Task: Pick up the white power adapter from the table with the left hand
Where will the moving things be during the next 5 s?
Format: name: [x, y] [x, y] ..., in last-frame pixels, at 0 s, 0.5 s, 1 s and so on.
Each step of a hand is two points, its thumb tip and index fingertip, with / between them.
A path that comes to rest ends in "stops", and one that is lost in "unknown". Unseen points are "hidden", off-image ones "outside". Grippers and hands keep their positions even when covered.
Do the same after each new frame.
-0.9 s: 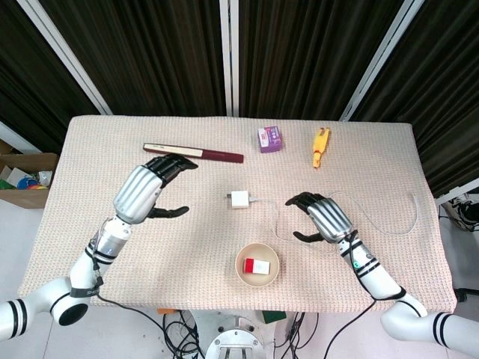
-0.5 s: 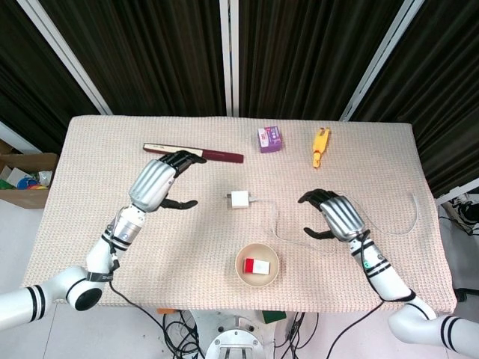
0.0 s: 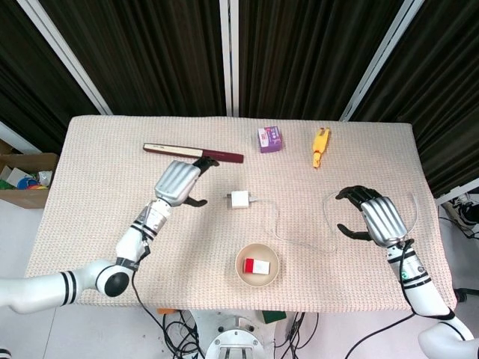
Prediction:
white power adapter: [239, 199] [239, 199] [239, 199] [240, 198] [238, 196] [218, 195] [226, 199] [236, 198] [240, 198] stops
left robot hand: [207, 201]/[219, 164] [231, 210]/[244, 177] [234, 208]/[242, 183] [235, 208]/[242, 186] [233, 206]/[240, 186] [214, 206]/[220, 185] [222, 211]/[228, 188] [231, 210]/[238, 188] [235, 210]/[243, 188] stops
right robot hand: [338, 225]/[336, 197] [334, 226]/[332, 199] [336, 226]/[335, 201] [337, 227]/[336, 202] [338, 228]/[337, 203] [338, 230]/[337, 205] [309, 214]/[306, 188] [260, 209]/[261, 190] [252, 203]/[255, 192] stops

